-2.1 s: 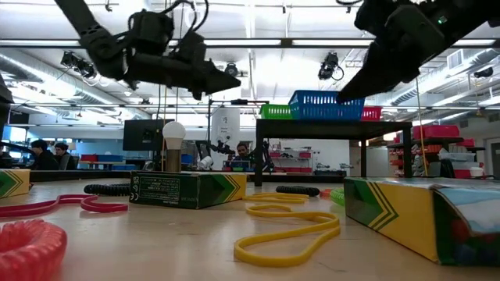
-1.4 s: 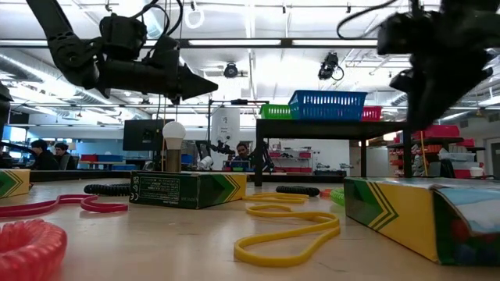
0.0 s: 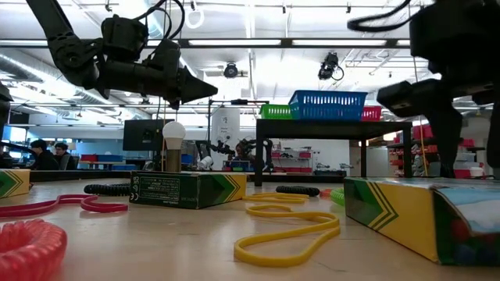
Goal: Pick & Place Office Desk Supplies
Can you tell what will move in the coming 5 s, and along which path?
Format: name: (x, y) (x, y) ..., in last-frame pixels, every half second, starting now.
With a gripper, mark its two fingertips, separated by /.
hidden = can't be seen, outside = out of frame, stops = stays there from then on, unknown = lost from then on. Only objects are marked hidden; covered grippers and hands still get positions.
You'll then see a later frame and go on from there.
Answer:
Crayola crayon box: (437, 214) (437, 214) (437, 214) (424, 212) (403, 197) (354, 131) (320, 80) (297, 43) (280, 34) (280, 47) (285, 102)
robot's left gripper: (218, 90)/(218, 90) (218, 89)/(218, 88) (219, 86)/(219, 86) (219, 90)/(219, 89) (218, 91)/(219, 90) (221, 89)/(221, 89) (219, 77)/(218, 74) (239, 76)/(233, 53) (271, 63)/(267, 40) (272, 59)/(270, 51) (277, 107)/(277, 101)
robot's right gripper: (492, 167)/(447, 167) (477, 163)/(438, 161) outside outside/(498, 177) (490, 174)/(483, 170) (366, 61)/(365, 61) (331, 25)/(331, 25) (313, 4)/(313, 4) outside (297, 6)/(299, 10) (307, 24)/(310, 43)

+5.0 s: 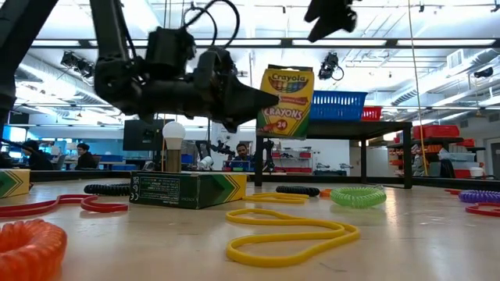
Crayola crayon box: (285, 102) (286, 94) (286, 86) (287, 77) (308, 59) (335, 67) (338, 76) (337, 83) stops
robot's left gripper: (277, 107)/(277, 101) (282, 102)/(280, 97) (281, 91)/(280, 85) (282, 84)/(279, 75) (279, 99)/(279, 84) (281, 96)/(281, 81) (282, 95)/(281, 80) (283, 96)/(282, 81) (283, 101)/(282, 87) stops
robot's right gripper: (307, 24)/(310, 43) (291, 62)/(294, 75) (286, 68)/(289, 78) (288, 66)/(291, 73) (312, 41)/(319, 46) (329, 66)/(337, 68) (336, 71)/(345, 72) (333, 81)/(341, 82) stops

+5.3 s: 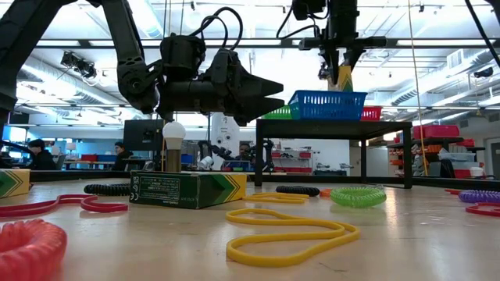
robot's left gripper: (284, 102)/(282, 88) (284, 104)/(282, 89) (284, 106)/(282, 91) (283, 107)/(282, 93) (283, 109)/(282, 95) (284, 102)/(284, 93) (291, 80)/(291, 78) (258, 74)/(258, 73) (247, 115)/(247, 115) (241, 125)/(241, 124) (235, 114)/(235, 114)
robot's right gripper: (336, 84)/(345, 84) (334, 87)/(343, 87) (335, 87)/(344, 87) (333, 87)/(346, 86) (333, 82)/(350, 80) (347, 31)/(351, 31) (323, 4)/(324, 4) (307, 10)/(307, 11) (317, 53)/(317, 55) (312, 66)/(312, 67) (317, 65)/(317, 66)

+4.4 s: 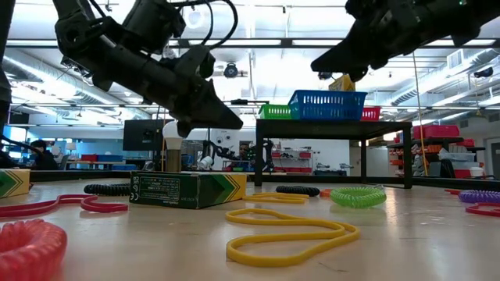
orange spiral hair tie: (337, 194) (337, 194) (337, 194) (337, 194) (337, 194) (337, 194) (339, 190) (337, 189) (329, 144) (320, 88) (311, 31)
robot's left gripper: (241, 127)/(241, 126) (236, 120)/(237, 119) (203, 120)/(203, 120) (157, 146)/(158, 146) (128, 156)/(128, 156) (160, 134)/(161, 133) (179, 125)/(179, 125) (190, 114)/(191, 114) stops
robot's right gripper: (312, 67)/(312, 67) (316, 64)/(316, 65) (328, 92)/(328, 92) (330, 103)/(330, 103) (328, 131)/(328, 131) (339, 155)/(339, 156) (338, 190)/(339, 190) (332, 184)/(332, 185) (332, 192)/(333, 192) (330, 168)/(330, 169) (307, 33)/(307, 33)

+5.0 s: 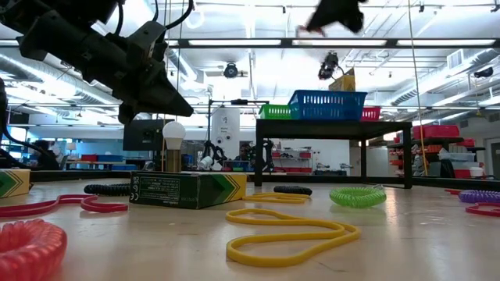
purple spiral hair tie: (484, 197) (484, 197) (484, 197) (484, 197) (484, 197) (484, 197) (484, 197) (484, 197) (483, 197) (471, 176) (443, 124)
robot's left gripper: (192, 114)/(192, 113) (195, 107)/(195, 106) (195, 106)/(196, 106) stops
robot's right gripper: (307, 33)/(307, 33) (290, 65)/(290, 65) (291, 107)/(293, 107) (294, 79)/(301, 80) (310, 25)/(311, 26) (335, 52)/(335, 52) (442, 91)/(441, 92) outside/(498, 129) (482, 192)/(484, 193) (478, 204)/(478, 204) (429, 121)/(429, 122)

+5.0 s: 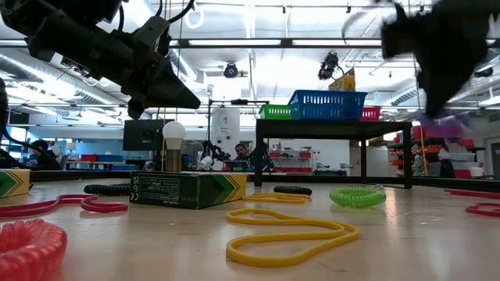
purple spiral hair tie: (443, 124) (369, 29) hidden hidden hidden hidden hidden hidden hidden hidden hidden
robot's left gripper: (199, 106)/(200, 105) (199, 106)/(200, 105) (199, 106)/(200, 105) (199, 106)/(200, 105) (199, 106)/(200, 105) (199, 106)/(200, 105) (199, 106)/(200, 105) (205, 99)/(205, 98) (221, 72)/(221, 72) (216, 56)/(216, 54) (224, 27)/(224, 27)
robot's right gripper: (429, 121)/(429, 122) (358, 34)/(358, 36) outside (342, 65)/(343, 66) (342, 109)/(343, 109) (346, 98)/(353, 98) (347, 34)/(348, 35) (350, 21)/(351, 22) (363, 28)/(362, 29) (366, 54)/(366, 54) (361, 40)/(361, 41)

